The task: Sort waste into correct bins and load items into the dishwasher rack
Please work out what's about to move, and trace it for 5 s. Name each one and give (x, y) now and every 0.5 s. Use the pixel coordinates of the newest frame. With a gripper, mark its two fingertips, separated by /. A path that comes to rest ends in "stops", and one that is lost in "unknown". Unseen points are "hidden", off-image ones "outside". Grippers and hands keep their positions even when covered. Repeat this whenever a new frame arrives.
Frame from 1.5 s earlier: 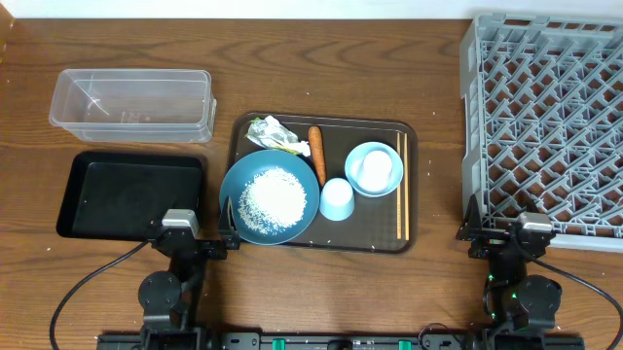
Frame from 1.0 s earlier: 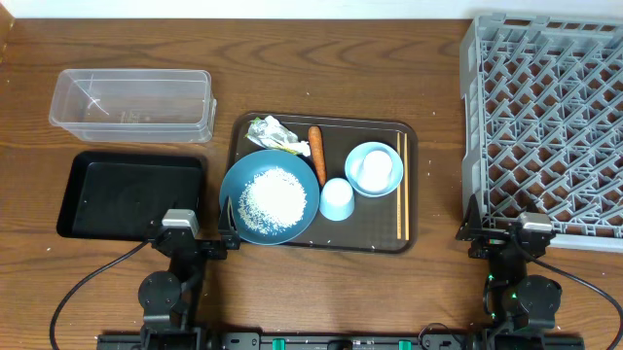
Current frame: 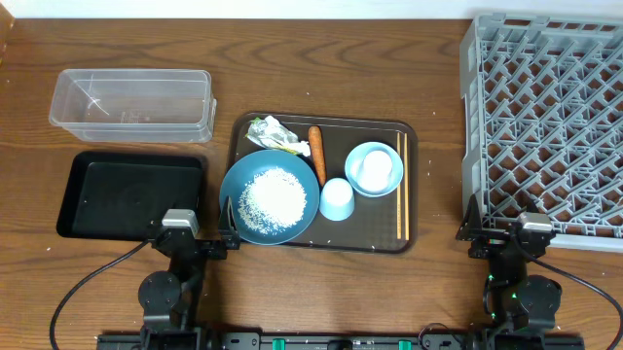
large blue plate: (270, 196) (270, 196) (270, 196) (270, 196) (270, 196) (270, 196) (269, 196) (269, 196) (268, 196) (262, 196) (257, 199)
robot's left gripper: (178, 197)/(228, 199) (178, 197)/(228, 199) (196, 197)/(240, 201) (230, 205)/(262, 213) (233, 207)/(273, 203) (259, 220)/(304, 219) (275, 219)/(322, 225) (281, 221)/(322, 232) (289, 221)/(314, 228) (296, 223)/(305, 225) (301, 219)/(302, 220)

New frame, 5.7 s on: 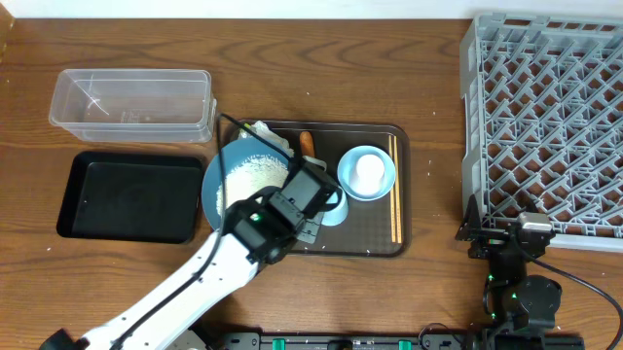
large blue plate: (254, 188) (212, 169) (169, 156) (138, 152) (124, 157) (109, 161) (96, 165) (91, 169) (90, 166) (112, 154) (187, 174)
white rice: (254, 190) (207, 177) (164, 170) (138, 173) (136, 192) (132, 204) (125, 211) (119, 213) stops
robot's left gripper: (299, 202)/(300, 202) (259, 171)/(261, 171) (207, 132)/(209, 132) (180, 132)/(181, 131) (150, 132)/(150, 131) (122, 132)/(122, 132) (74, 149)/(74, 149) (72, 148)/(72, 147) (65, 149)/(65, 148) (86, 139)/(86, 139) (218, 154)/(219, 154)

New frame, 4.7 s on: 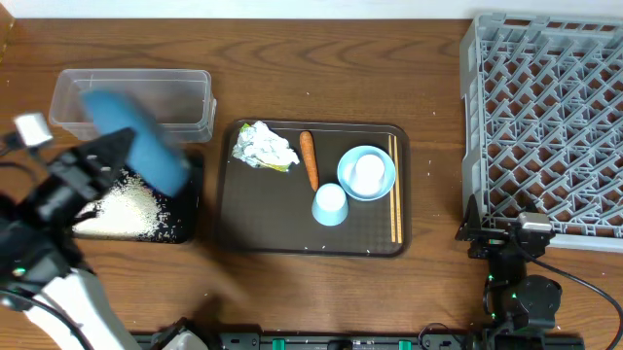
large blue plate: (135, 143) (222, 194) (247, 200) (253, 203) (258, 205) stops
robot's left gripper: (137, 132)/(137, 132) (248, 180)/(249, 179) (292, 197)/(293, 197) (293, 206)/(294, 206) (293, 209)/(302, 209) (271, 194)/(303, 193) (167, 201)/(210, 174) (135, 230)/(170, 188) (139, 230)/(174, 189) stops
robot's right gripper: (473, 196)/(527, 201) (473, 196)/(527, 201) (473, 196)/(527, 201) (473, 196)/(527, 201) (473, 196)/(527, 201) (473, 196)/(527, 201) (473, 195)/(527, 201) (473, 189)/(515, 184) (455, 165)/(497, 153) (372, 138)/(416, 123) (342, 158)/(384, 142)

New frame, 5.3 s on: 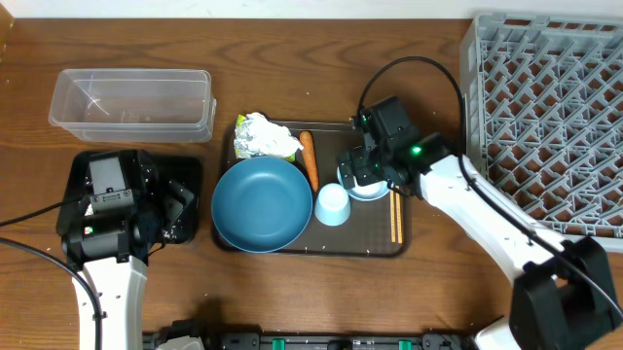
pale pink cup: (368, 172) (368, 172) (368, 172) hidden hidden hidden (606, 160) stops
robot's right gripper: (341, 168)/(385, 156) (347, 172)/(384, 165) (353, 169)/(381, 164) (440, 94)/(472, 99) outside outside outside (572, 63)/(611, 87) (400, 99)/(436, 101) (320, 179)/(356, 165) (314, 203)/(350, 186)

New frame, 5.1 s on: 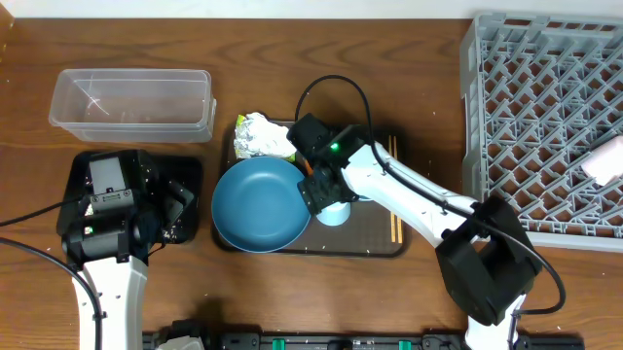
small light blue bowl: (366, 173) (370, 166) (373, 155) (374, 149) (374, 149) (374, 149) (374, 149) (374, 149) (374, 149) (374, 149) (374, 154)
light blue cup: (332, 204) (339, 195) (437, 127) (584, 83) hidden hidden hidden hidden hidden hidden hidden
robot's right gripper: (316, 201)/(349, 186) (325, 194)/(350, 183) (407, 94)/(439, 93) outside outside outside outside (436, 73)/(465, 78) (348, 141)/(372, 136) (335, 166)/(356, 159) (341, 167)/(353, 164)

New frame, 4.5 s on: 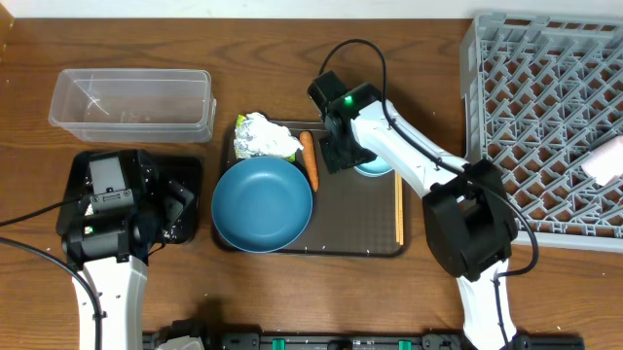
small light blue bowl: (374, 149) (374, 154) (378, 140) (445, 77) (557, 25) (578, 42) (575, 64) (586, 79) (588, 83) (591, 83) hidden
robot's right gripper: (335, 166)/(356, 159) (341, 167)/(353, 164) (347, 156)/(347, 156) (422, 52)/(422, 52) (581, 18)/(581, 18) (579, 49)/(579, 49) (572, 60)/(572, 60) (590, 89)/(590, 92) outside (557, 10)/(581, 22) (358, 91)/(390, 87)

